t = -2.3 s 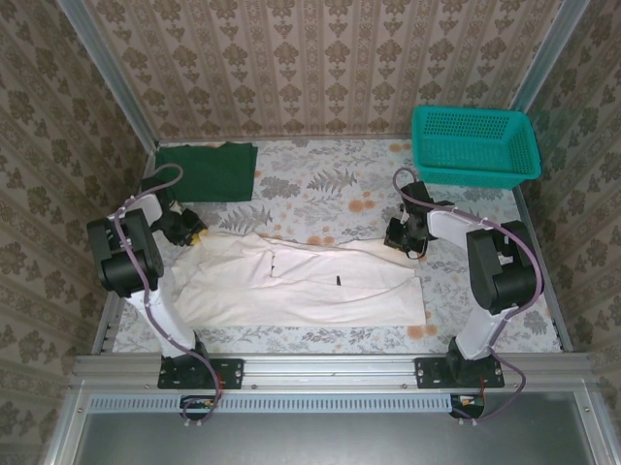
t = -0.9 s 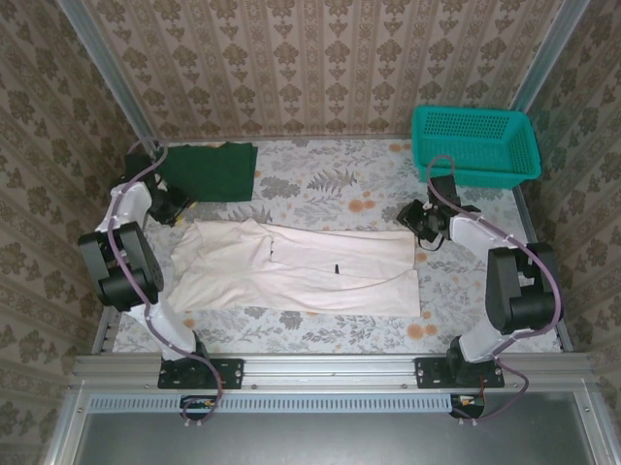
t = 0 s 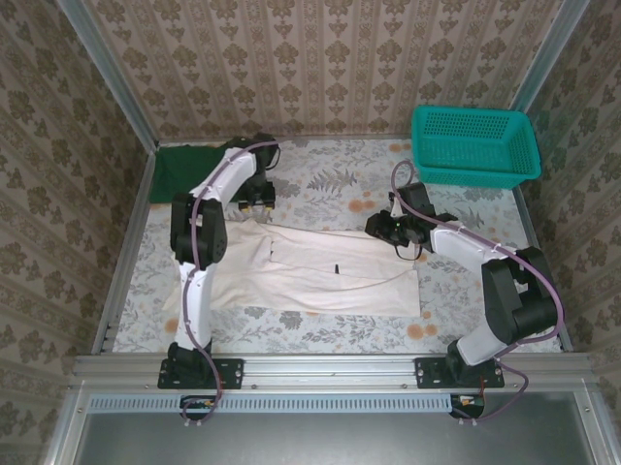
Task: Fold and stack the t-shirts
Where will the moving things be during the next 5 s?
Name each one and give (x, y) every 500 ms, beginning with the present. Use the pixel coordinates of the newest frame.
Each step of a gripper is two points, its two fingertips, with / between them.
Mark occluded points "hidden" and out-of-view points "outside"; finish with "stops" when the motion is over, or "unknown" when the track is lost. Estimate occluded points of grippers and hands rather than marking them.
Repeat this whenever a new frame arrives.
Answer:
robot's left gripper: (249, 211)/(264, 210) (245, 222)/(256, 222) (250, 227)/(250, 227) (250, 232)/(250, 232) (214, 246)/(233, 238) (198, 270)/(216, 256) (207, 260)/(216, 248) (216, 253)/(216, 253) (210, 237)/(210, 237) (148, 260)/(164, 250) (207, 235)/(218, 229)
robot's right gripper: (367, 228)/(375, 232) (368, 230)/(376, 233) (368, 229)/(376, 232) (368, 229)/(375, 232) (370, 229)/(377, 232) (372, 228)/(379, 231) (373, 230)/(380, 233) (377, 232)/(384, 235) (381, 231)/(387, 235) (391, 234)/(397, 238) (391, 238)/(397, 242)

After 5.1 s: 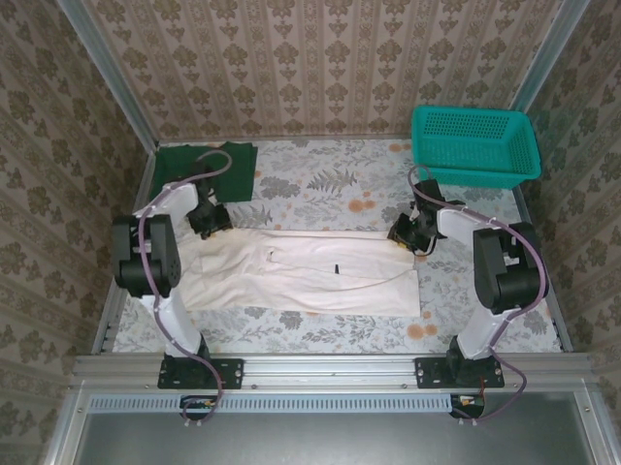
white t-shirt: (293, 270) (296, 271) (309, 269) (317, 267) (321, 263) (326, 258) (329, 254) (333, 250) (334, 248) (333, 245) (328, 237)
robot's left gripper: (214, 235)/(225, 231) (205, 244)/(217, 241) (256, 221)/(268, 222) (254, 222)/(266, 223) (261, 218)/(272, 218) (325, 183)/(336, 181) (343, 165)/(354, 162) (318, 155)/(334, 149) (291, 179)/(302, 176) (301, 176)/(312, 173) (301, 159)/(314, 151)
robot's right gripper: (391, 239)/(398, 243) (407, 246)/(414, 253) (433, 237)/(441, 246) (395, 252)/(401, 256) (398, 266)/(403, 269) (392, 293)/(397, 297) (376, 317)/(384, 321) (356, 304)/(370, 309) (369, 279)/(381, 285) (368, 291)/(378, 295) (366, 297)/(377, 304)

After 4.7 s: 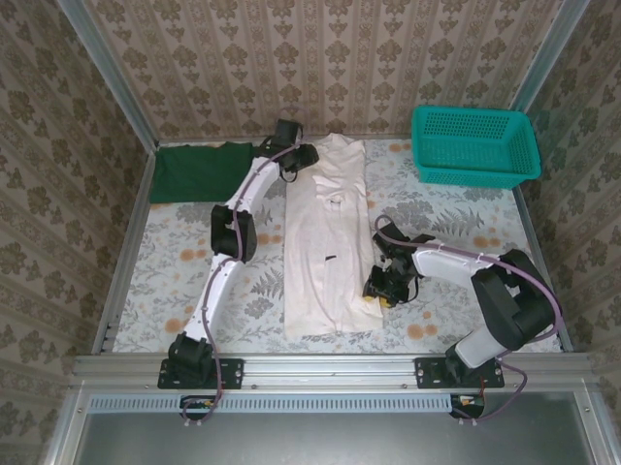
robot's left gripper: (303, 163)/(313, 159) (298, 162)/(317, 150) (272, 193)/(291, 185) (272, 318)/(289, 313) (274, 323)/(285, 319) (282, 317)/(282, 317) (277, 324)/(277, 324) (277, 328)/(290, 324) (279, 338)/(287, 336) (282, 335)/(282, 335) (277, 325)/(277, 325)
robot's right gripper: (367, 299)/(377, 303) (367, 289)/(379, 299) (376, 282)/(388, 287) (374, 314)/(386, 321) (373, 316)/(381, 322) (372, 311)/(373, 312) (381, 330)/(381, 330) (380, 331)/(381, 331) (379, 330)/(380, 330) (381, 335)/(382, 335) (378, 328)/(378, 329)

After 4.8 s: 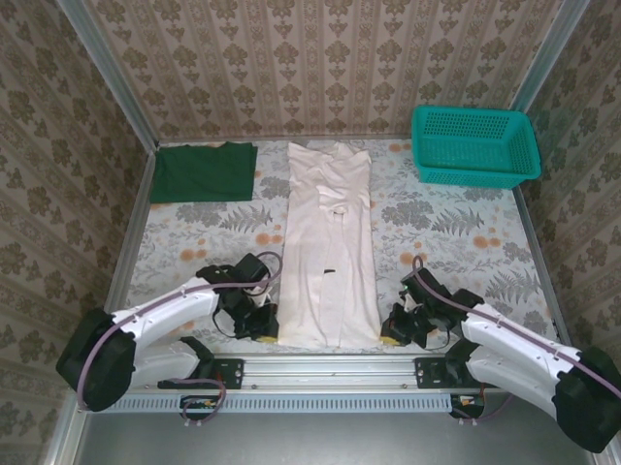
white t-shirt: (330, 250) (329, 227) (329, 214) (329, 210) (329, 208) (329, 209) (325, 227) (323, 242) (324, 247) stops
robot's left gripper: (275, 339)/(275, 339) (284, 269)/(284, 269) (290, 219)/(290, 219) (290, 203)/(290, 203) (274, 197)/(287, 185) (304, 234)/(311, 232) (301, 272)/(307, 272) (284, 292)/(296, 292) (284, 247)/(291, 246) (282, 247)/(290, 246) (271, 231)/(285, 226)
robot's right gripper: (381, 338)/(382, 338) (371, 272)/(371, 272) (370, 226)/(370, 227) (368, 212)/(369, 212) (374, 201)/(382, 210) (352, 245)/(354, 247) (355, 274)/(357, 275) (366, 295)/(372, 298) (349, 248)/(352, 250) (363, 247)/(368, 252) (369, 248)/(376, 255)

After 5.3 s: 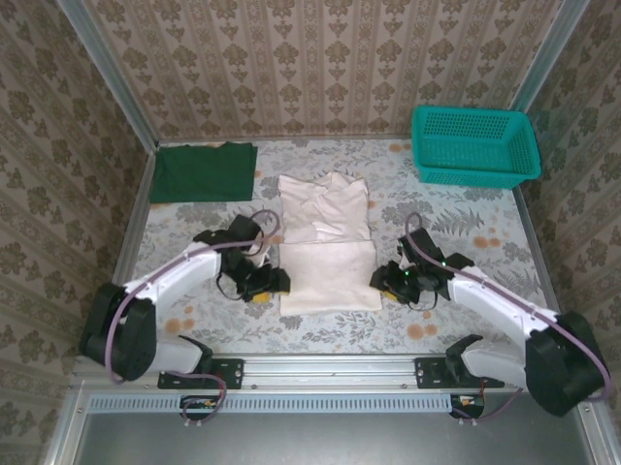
white t-shirt: (327, 247) (327, 247) (327, 247) (326, 252) (325, 259) (326, 256) (327, 254) (327, 249) (326, 243) (325, 236) (324, 233)
robot's left gripper: (269, 298)/(288, 293) (272, 313)/(286, 304) (282, 314)/(287, 311) (281, 310)/(281, 310) (272, 325)/(272, 325) (276, 321)/(276, 321) (281, 298)/(281, 298) (291, 222)/(291, 222) (280, 195)/(285, 187) (269, 194)/(282, 182) (293, 257)/(306, 252)
robot's right gripper: (372, 285)/(384, 292) (376, 301)/(387, 308) (376, 306)/(379, 308) (377, 305)/(377, 305) (378, 323)/(378, 324) (377, 332)/(378, 332) (376, 307)/(377, 307) (370, 232)/(370, 232) (361, 195)/(368, 200) (367, 203)/(381, 212) (344, 257)/(351, 261)

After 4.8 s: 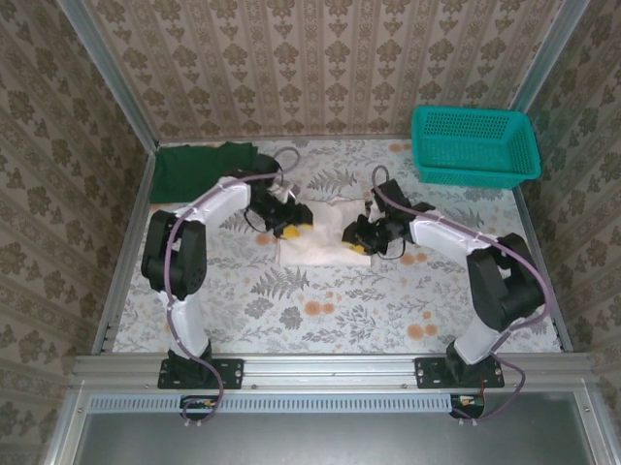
white t-shirt: (324, 233) (324, 233) (324, 233) (324, 233) (324, 233) (324, 221) (304, 200) (278, 180) (249, 165) (217, 161) (204, 177)
robot's left gripper: (298, 234)/(311, 227) (290, 259)/(303, 254) (268, 241)/(291, 234) (273, 221)/(296, 216) (282, 221)/(299, 221) (310, 203)/(310, 203) (279, 174)/(280, 174) (267, 151)/(267, 151) (228, 131)/(229, 131) (211, 131)/(211, 131) (137, 150)/(171, 153)
robot's right gripper: (344, 241)/(351, 246) (345, 256)/(354, 262) (358, 245)/(373, 256) (370, 238)/(387, 248) (381, 251)/(397, 262) (386, 255)/(401, 265) (387, 253)/(402, 264) (386, 251)/(401, 261) (382, 250)/(397, 260) (378, 245)/(392, 255) (378, 244)/(392, 254)

